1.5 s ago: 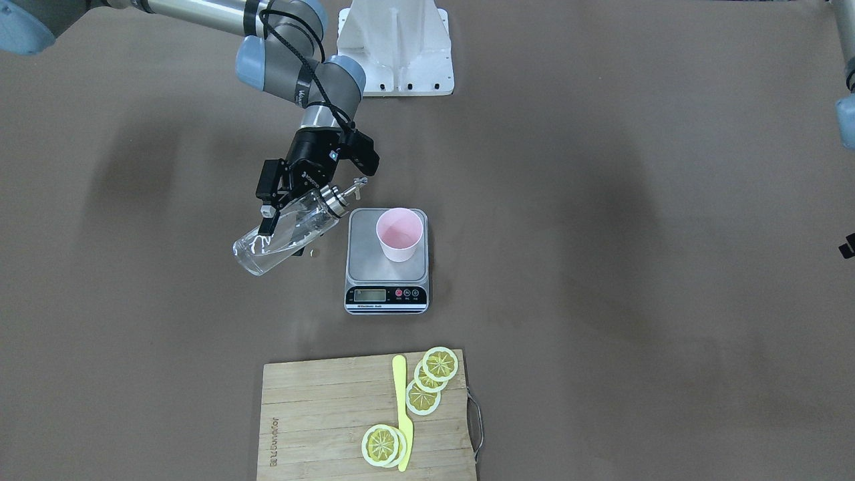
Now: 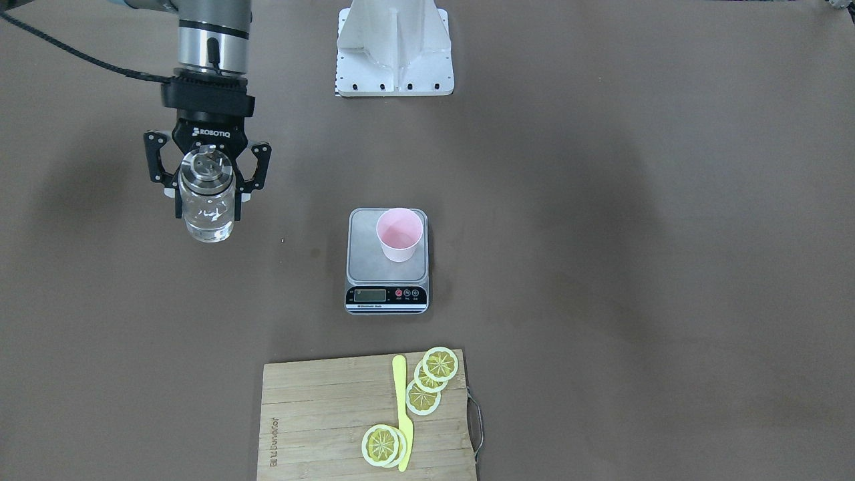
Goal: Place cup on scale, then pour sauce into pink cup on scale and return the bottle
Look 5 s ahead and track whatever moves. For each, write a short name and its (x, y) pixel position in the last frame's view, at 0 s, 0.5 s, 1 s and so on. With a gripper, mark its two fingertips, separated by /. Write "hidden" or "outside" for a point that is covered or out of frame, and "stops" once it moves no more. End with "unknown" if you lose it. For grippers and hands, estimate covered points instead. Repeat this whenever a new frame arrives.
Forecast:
clear glass sauce bottle with metal spout: (208, 195) (143, 251) (78, 308) (51, 332) (67, 319) (83, 307) (92, 301) (99, 299) stops
robot's right gripper: (214, 224)/(163, 223) (143, 288)/(95, 290) (89, 339)/(49, 339) (84, 345)/(45, 345) (100, 329)/(61, 329) (113, 320)/(73, 320) (122, 316)/(82, 316) (129, 314)/(90, 314) (132, 312)/(93, 313) (134, 311)/(91, 311) (137, 306)/(82, 306)

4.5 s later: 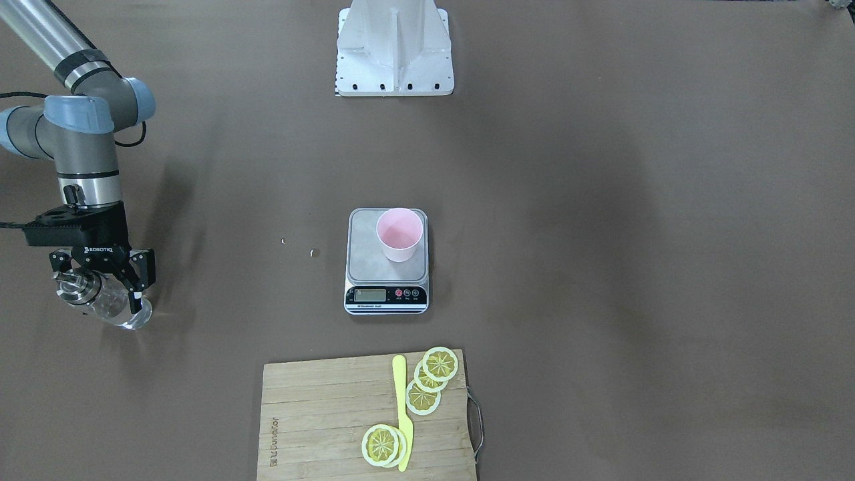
robot's right gripper: (134, 311)/(92, 312) (137, 306)/(82, 306) (134, 263)/(80, 266) (135, 198)/(85, 207) (59, 181)/(5, 194) outside outside outside outside stops

